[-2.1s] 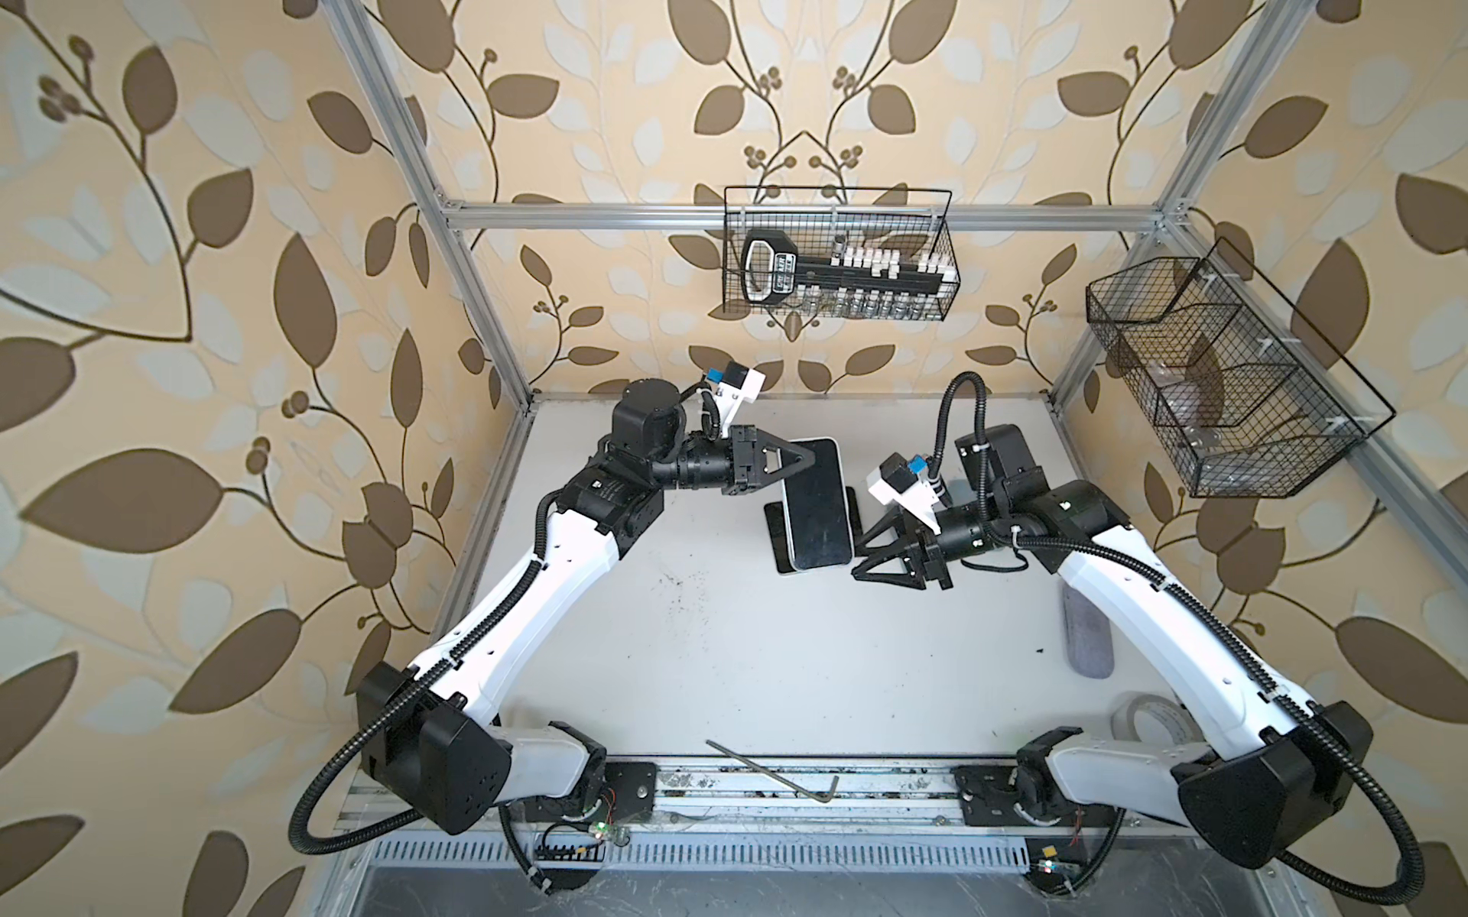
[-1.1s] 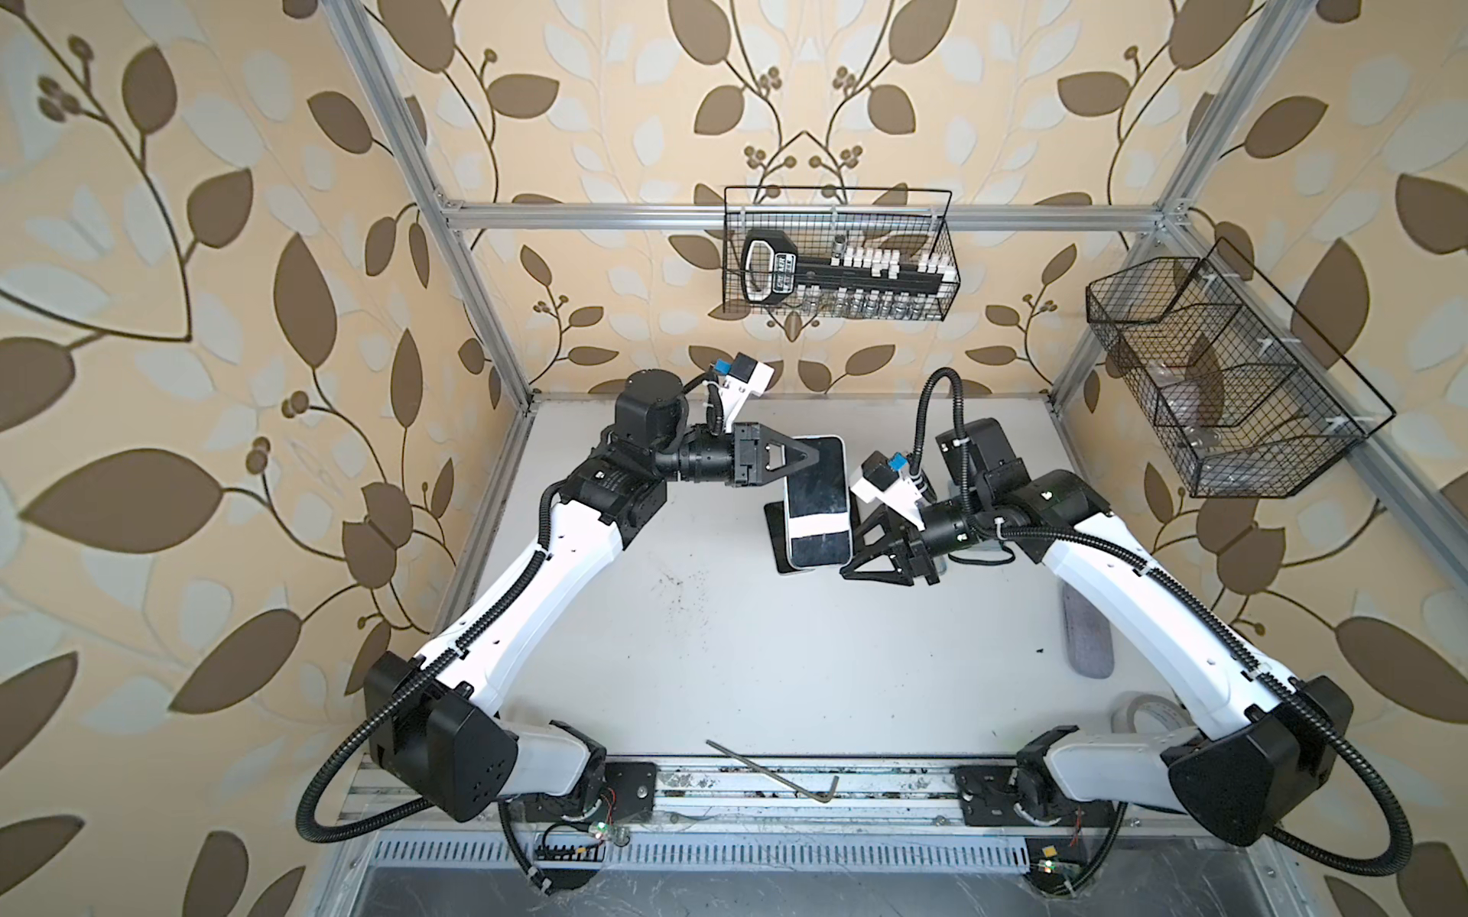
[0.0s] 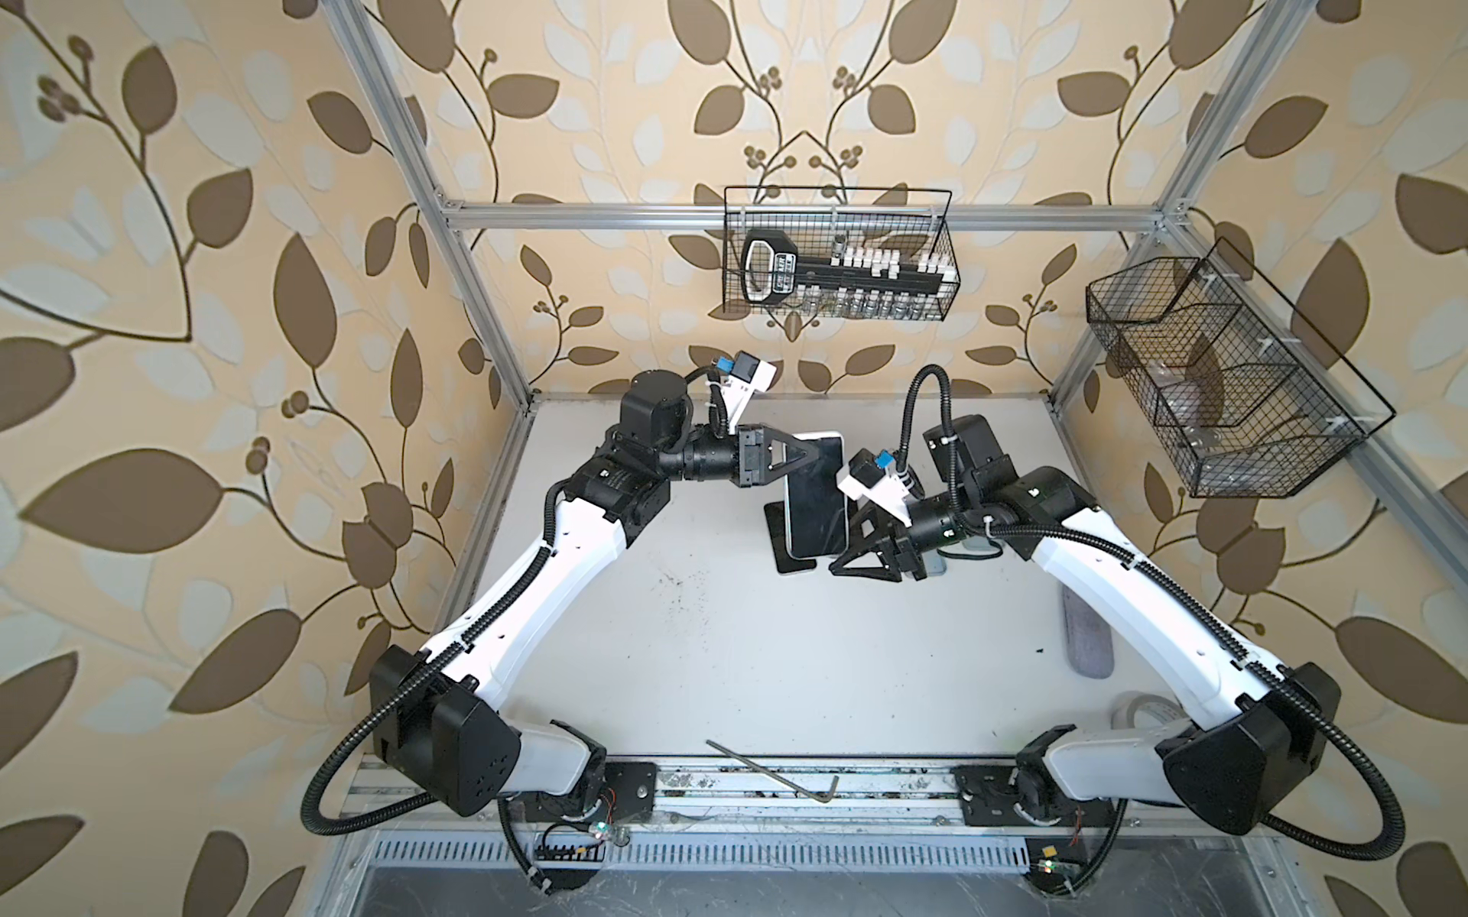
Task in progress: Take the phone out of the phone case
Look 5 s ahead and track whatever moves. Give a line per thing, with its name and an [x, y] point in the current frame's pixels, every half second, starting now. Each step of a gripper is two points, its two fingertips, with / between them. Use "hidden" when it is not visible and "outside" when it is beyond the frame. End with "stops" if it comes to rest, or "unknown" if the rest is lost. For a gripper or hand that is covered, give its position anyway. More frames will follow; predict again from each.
black smartphone: [814, 495] [808, 476] [810, 472] [810, 469] [812, 468] [813, 467] [813, 465] [811, 465] [810, 464] [813, 458] [818, 454]
light blue phone case: [814, 495] [808, 476] [810, 472] [810, 469] [812, 468] [813, 467] [813, 465] [811, 465] [810, 464] [813, 458] [818, 454]
left gripper: [819, 452]/[814, 458] [812, 435]/[808, 442] [814, 431]/[810, 437] [814, 428]/[810, 435] [814, 426]/[810, 433] [815, 425]/[810, 432] [816, 424]/[809, 431] [815, 422]/[808, 431] [813, 421]/[807, 429] [813, 413]/[808, 421] [817, 406]/[812, 415]
right gripper: [837, 546]/[828, 571] [826, 535]/[822, 548] [826, 529]/[823, 541] [826, 527]/[824, 538] [827, 525]/[827, 536] stops

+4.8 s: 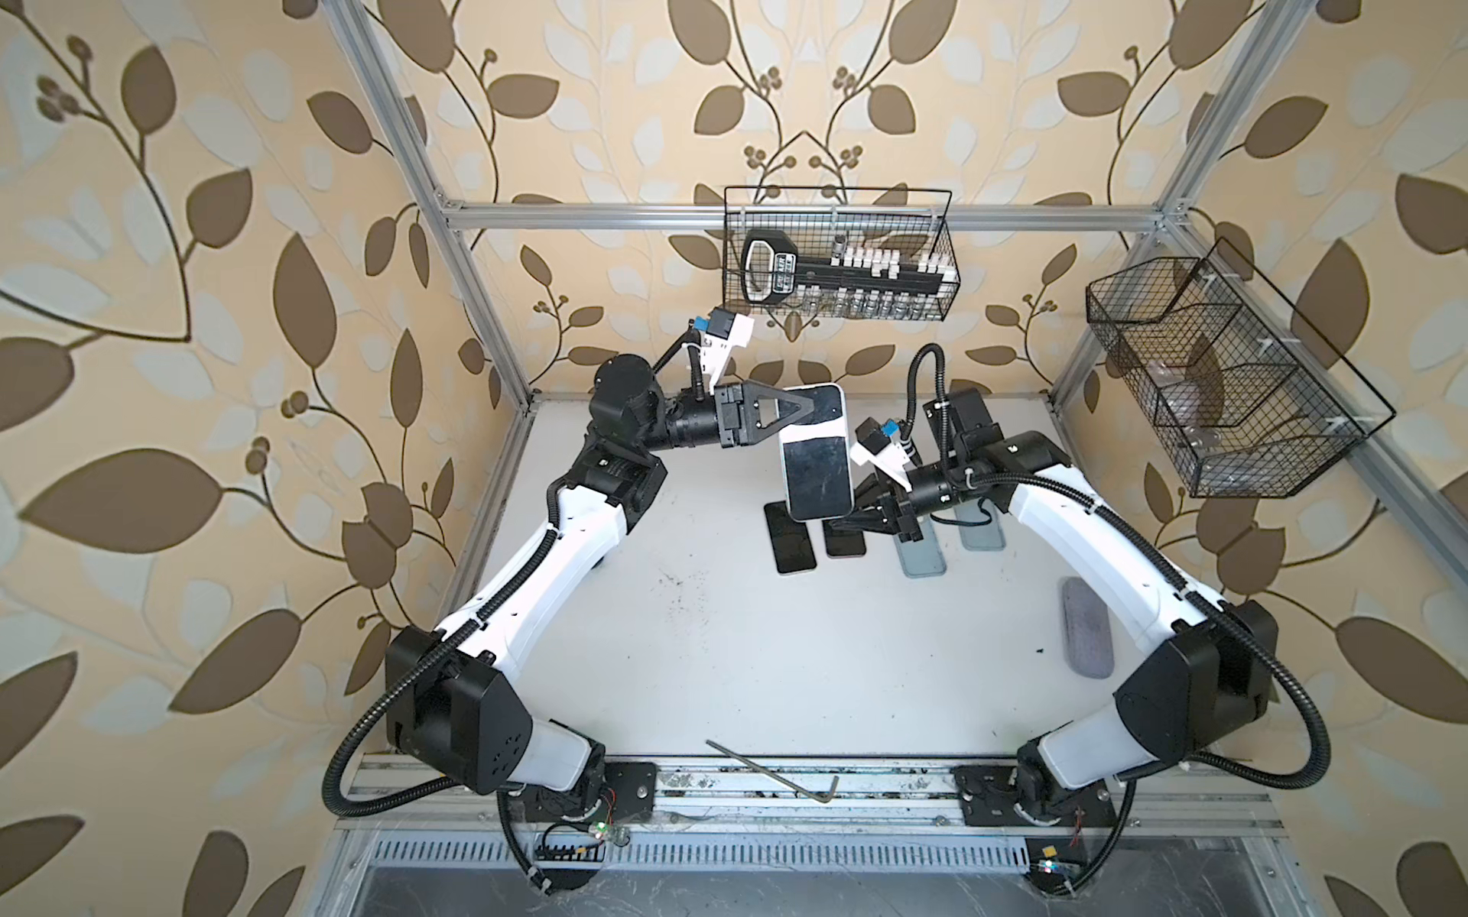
black smartphone: [817, 452] [821, 458] [794, 454] [764, 470] [745, 479] [747, 478] [756, 476] [765, 473] [769, 468] [786, 470] [797, 470]
light blue phone case: [817, 452] [821, 458] [794, 454] [764, 472] [745, 481] [747, 481] [756, 479] [765, 476] [769, 470] [786, 472] [797, 472]
left gripper: [814, 403]/[810, 413] [821, 410]/[814, 420] [787, 408]/[782, 420] [748, 431]/[743, 445] [715, 450]/[711, 464] [716, 457]/[713, 471] [727, 454]/[723, 468] [737, 450]/[732, 464] [740, 443]/[735, 457] [756, 440]/[751, 454] [768, 438]/[763, 452]
right gripper: [828, 514]/[828, 525] [833, 516]/[833, 527] [844, 500]/[842, 514] [872, 486]/[856, 509] [863, 495]/[843, 509] [834, 504]/[829, 513] [819, 501]/[816, 511] [808, 499]/[806, 508] [809, 495]/[809, 505] [819, 485]/[825, 507] [829, 480]/[835, 507]

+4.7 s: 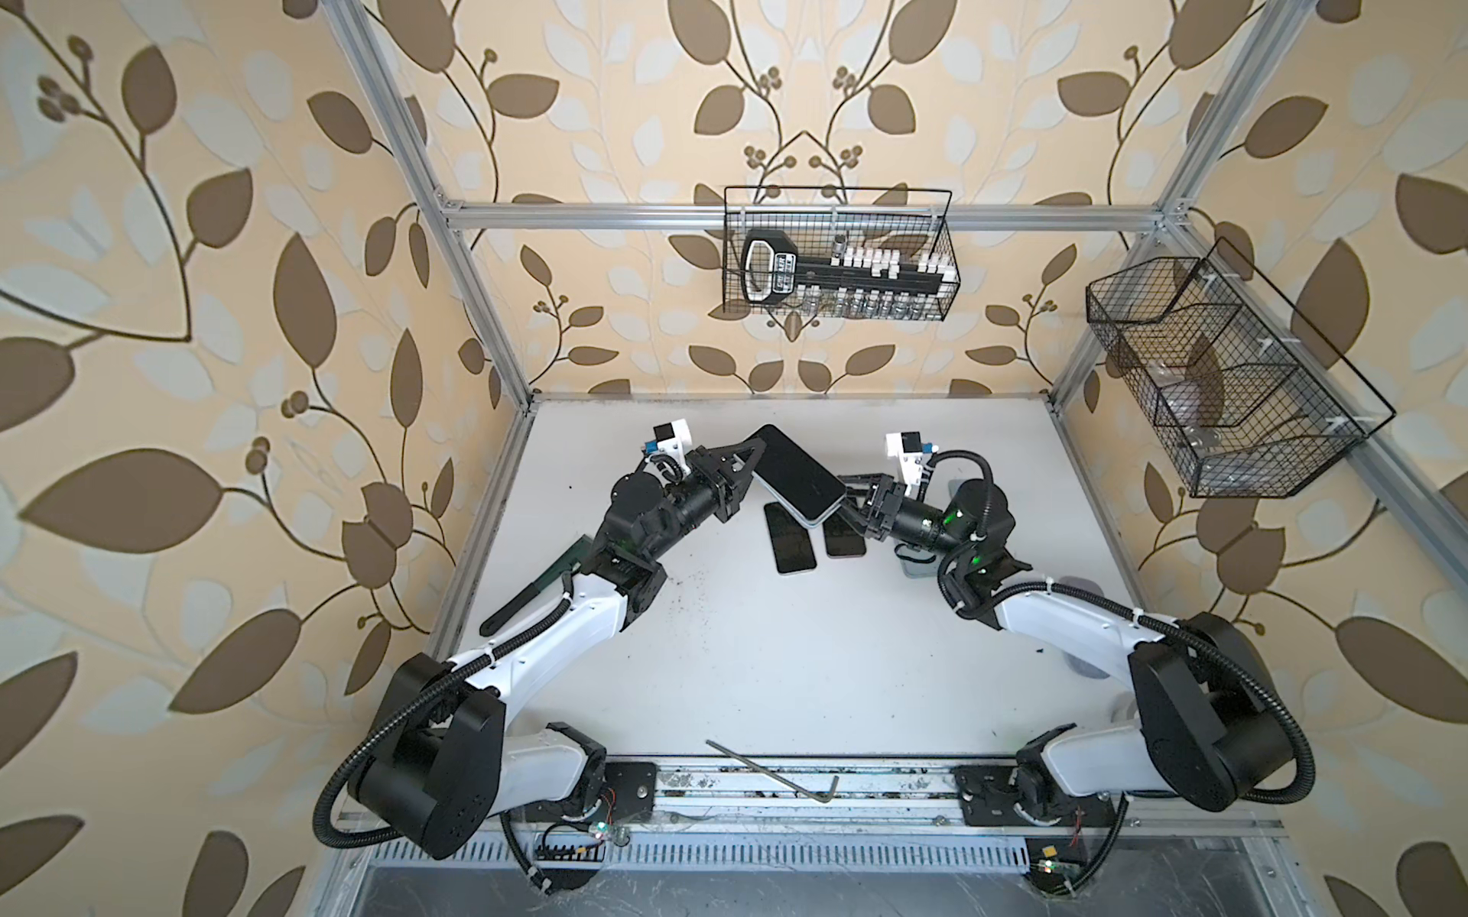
left gripper: [766, 440]/[762, 454] [768, 436]/[764, 450] [771, 433]/[766, 446] [773, 429]/[768, 442] [771, 428]/[765, 453] [770, 427]/[762, 464] [767, 431]/[760, 479] [794, 459]/[795, 510] stops

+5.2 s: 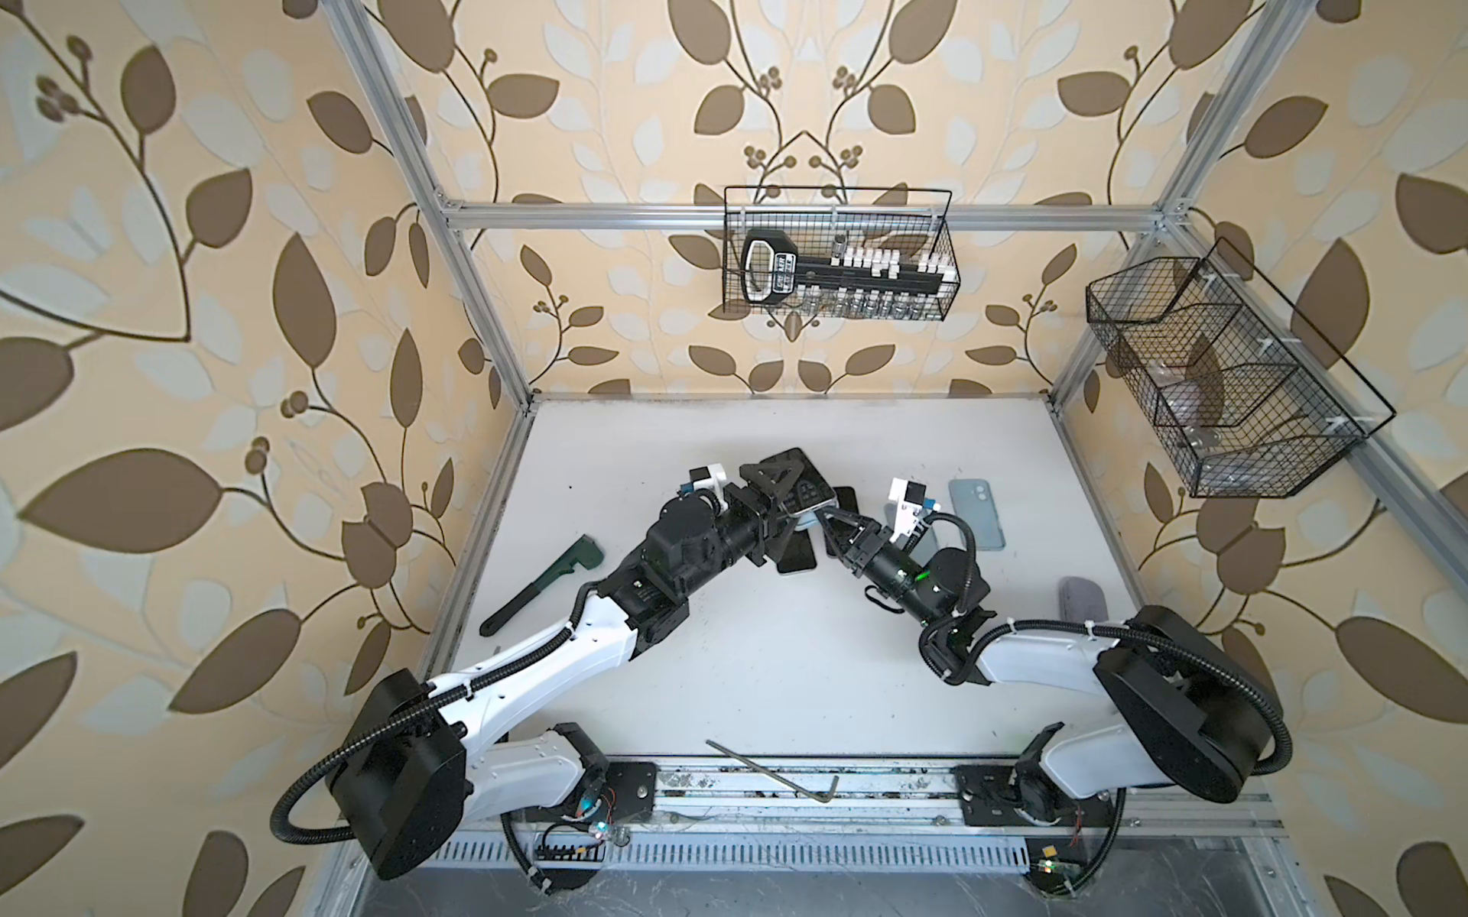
black smartphone: [796, 484] [796, 484] [813, 473] [830, 461] [823, 440] [819, 437] [786, 441] [761, 449] [754, 457] [746, 460] [739, 482]
light blue phone case: [798, 491] [798, 491] [815, 485] [833, 478] [863, 495] [885, 537] [881, 577] [874, 597] [872, 605] stops
left gripper: [801, 463]/[798, 516] [801, 488]/[798, 507] [817, 484]/[813, 500] [833, 480]/[829, 492] [827, 461]/[823, 472] [823, 457]/[819, 469] [792, 461]/[788, 474] [768, 469]/[764, 482] [760, 476]/[755, 490] [749, 481]/[745, 494] [741, 501]/[736, 512]
right gripper: [821, 511]/[817, 523] [821, 511]/[817, 523] [834, 508]/[830, 519] [848, 505]/[843, 515] [881, 523]/[875, 530] [904, 558]/[897, 565] [899, 594]/[893, 602] [893, 613]/[886, 622] [894, 622]/[887, 631] [900, 622]/[893, 632] [910, 588]/[907, 607]

